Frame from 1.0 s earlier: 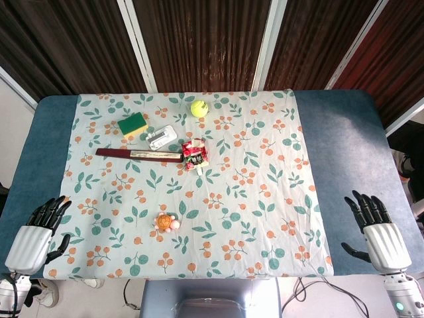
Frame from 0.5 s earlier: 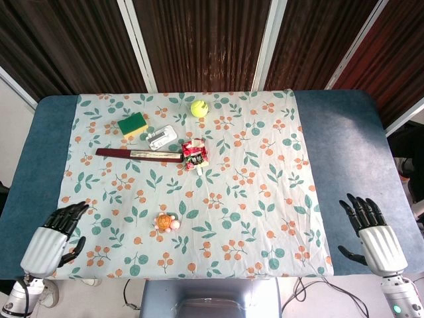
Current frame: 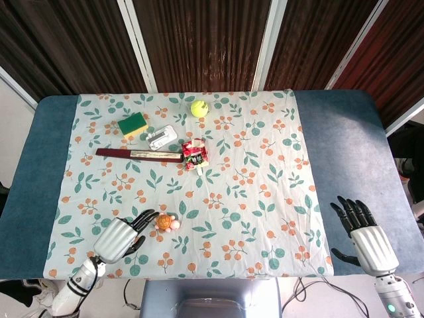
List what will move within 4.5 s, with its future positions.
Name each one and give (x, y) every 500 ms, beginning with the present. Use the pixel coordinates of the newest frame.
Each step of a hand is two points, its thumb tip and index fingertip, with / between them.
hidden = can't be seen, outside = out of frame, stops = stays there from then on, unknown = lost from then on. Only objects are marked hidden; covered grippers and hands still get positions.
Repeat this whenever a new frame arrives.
orange and pink toy turtle: (166, 223) (166, 223) (166, 223) (167, 226) (169, 227) (170, 228) stops
left robot hand: (144, 237)/(158, 213) (158, 233)/(172, 214) (159, 231)/(169, 216) (161, 231)/(169, 218) (163, 232)/(172, 218) (164, 234)/(179, 214) (165, 235)/(175, 220) (166, 235)/(173, 223) (164, 238)/(180, 216) (109, 237)/(111, 205)
right robot hand: (333, 249)/(331, 203) (336, 248)/(336, 202) (337, 248)/(337, 202) (338, 248)/(339, 202) (338, 249)/(338, 202) (338, 249)/(339, 203) (341, 249)/(343, 202) (342, 249)/(344, 202) (341, 251)/(343, 203) (334, 257)/(332, 210)

